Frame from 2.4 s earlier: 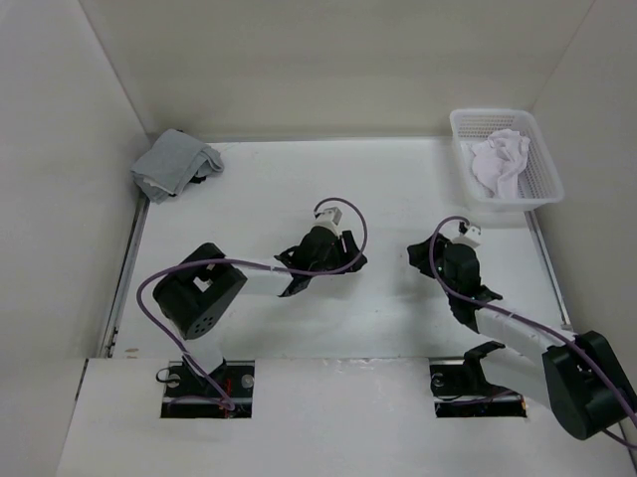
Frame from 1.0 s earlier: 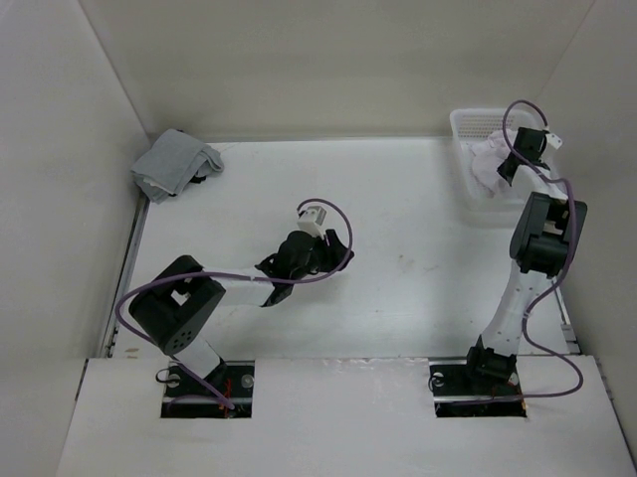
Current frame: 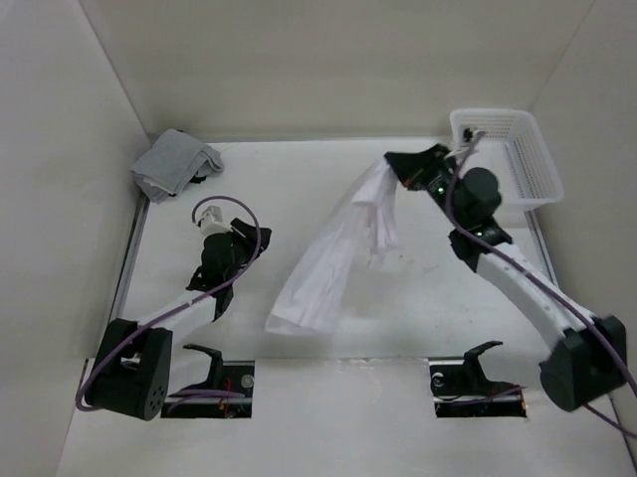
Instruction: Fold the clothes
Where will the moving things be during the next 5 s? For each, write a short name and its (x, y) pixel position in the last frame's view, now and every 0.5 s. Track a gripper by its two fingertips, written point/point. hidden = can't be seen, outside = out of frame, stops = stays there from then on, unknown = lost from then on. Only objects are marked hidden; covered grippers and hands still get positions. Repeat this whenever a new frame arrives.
white tank top: (333, 253) (333, 256) (332, 258) (331, 260) (331, 260) (331, 262) (331, 264) stops
robot's left gripper: (259, 236)/(269, 229) (260, 262)/(269, 256) (256, 272)/(265, 267) (221, 245)/(227, 238) (224, 244)/(230, 237) (224, 244)/(230, 237) (227, 252)/(234, 245) (266, 298)/(274, 294) (259, 316)/(269, 312) (255, 322)/(266, 319) (265, 316)/(270, 314)
robot's right gripper: (388, 152)/(388, 152) (370, 206)/(372, 207) (293, 307)/(299, 305) (275, 303)/(283, 300) (275, 312)/(283, 308) (278, 310)/(281, 308) (289, 306)/(289, 306) (332, 291)/(332, 291) (376, 293)/(376, 293) stops

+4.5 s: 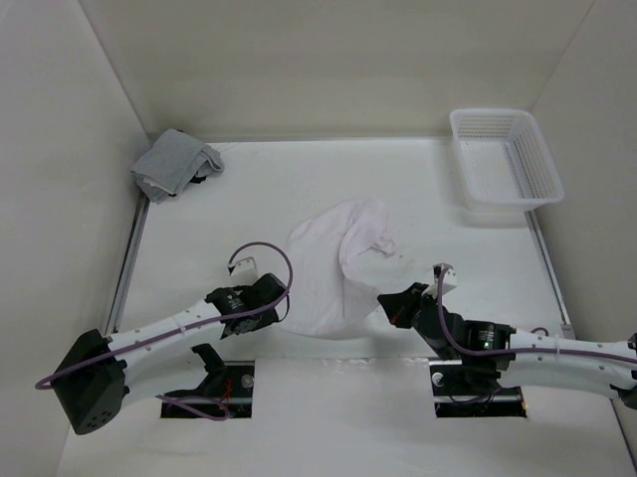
white tank top: (331, 268) (331, 268) (331, 268) (333, 264) (334, 254) (335, 231) (336, 207) (335, 124) (336, 154) (323, 242) (323, 245)
robot's left gripper: (261, 318)/(271, 315) (262, 316)/(270, 313) (261, 323)/(267, 321) (265, 317)/(268, 316) (258, 203)/(260, 202) (163, 109)/(164, 108) (230, 106)/(232, 105) (210, 41)/(212, 39) (240, 192)/(241, 191) (241, 279)/(242, 278) (250, 232)/(252, 230)
robot's right gripper: (379, 296)/(379, 296) (379, 295)/(379, 295) (379, 296)/(379, 296) (378, 295)/(378, 295) (395, 226)/(395, 226) (521, 104)/(521, 104) (427, 86)/(427, 86) (448, 15)/(448, 15) (410, 211)/(410, 211) (377, 337)/(377, 337) (398, 245)/(398, 245)

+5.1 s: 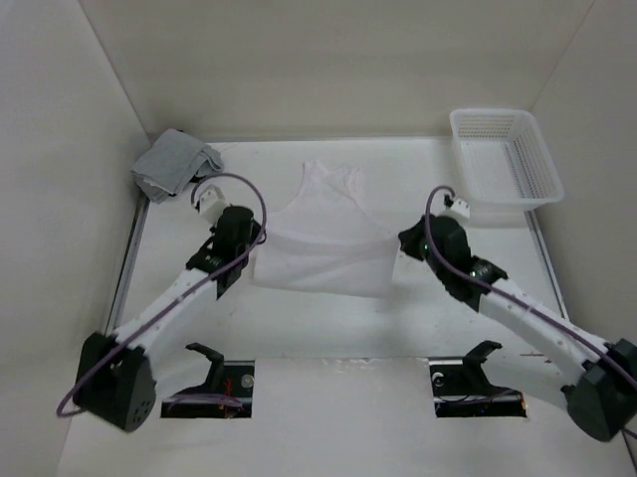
white tank top: (324, 238) (332, 206) (333, 199) (333, 199) (333, 199) (333, 199) (333, 199) (327, 218) (319, 268) (322, 276) (322, 249)
robot's left gripper: (252, 222)/(253, 221) (256, 149)/(262, 144) (253, 230)/(261, 222) (266, 232)/(270, 226) (266, 233)/(267, 231) (266, 233)/(267, 231) (266, 233)/(267, 231) (249, 210)/(250, 209) (231, 214)/(232, 213) (257, 215)/(258, 213) (253, 209)/(254, 207)
robot's right gripper: (400, 233)/(400, 233) (387, 142)/(395, 147) (382, 221)/(382, 221) (388, 246)/(391, 247) (393, 246)/(400, 251) (385, 240)/(391, 245) (388, 241)/(388, 241) (400, 223)/(400, 223) (407, 253)/(407, 253) (389, 213)/(389, 213) (390, 213)/(390, 213)

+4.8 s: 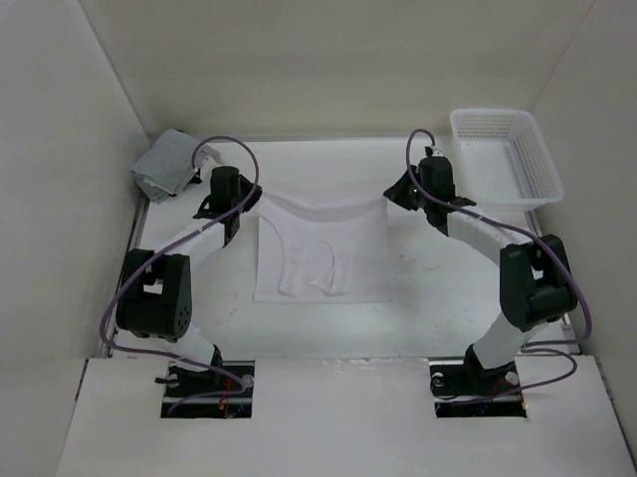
white tank top: (322, 249) (321, 249) (320, 254) (321, 261) (325, 263) (327, 263) (331, 263) stops
robot's left gripper: (258, 188)/(259, 187) (247, 223)/(249, 221) (247, 241)/(249, 239) (244, 264)/(246, 262) (245, 258)/(249, 254) (281, 254)/(285, 252) (290, 249)/(295, 247) (295, 249)/(300, 247) (276, 240)/(281, 238) (315, 259)/(320, 257) (314, 275)/(320, 273)
robot's right gripper: (385, 193)/(385, 193) (392, 233)/(392, 233) (390, 259)/(390, 259) (384, 288)/(384, 288) (380, 292)/(389, 295) (381, 281)/(383, 282) (398, 266)/(398, 266) (372, 240)/(372, 240) (301, 257)/(310, 256) (338, 246)/(338, 246) (326, 241)/(326, 241)

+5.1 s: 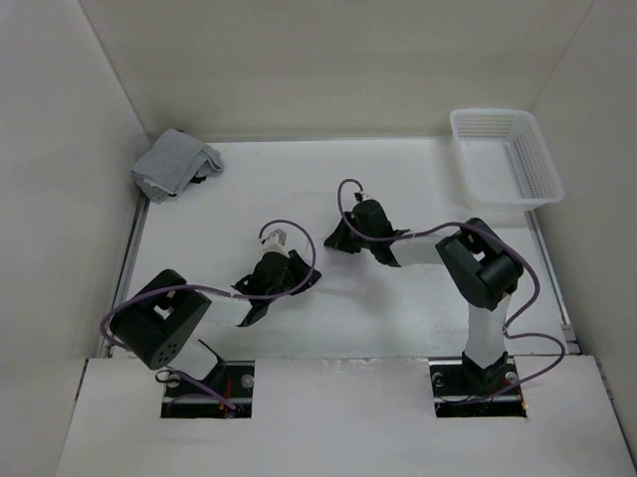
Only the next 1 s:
robot's left gripper: (314, 275)/(320, 273) (306, 265)/(313, 262) (261, 250)/(273, 244)
robot's right gripper: (326, 242)/(326, 242) (323, 218)/(323, 218) (376, 214)/(386, 218)

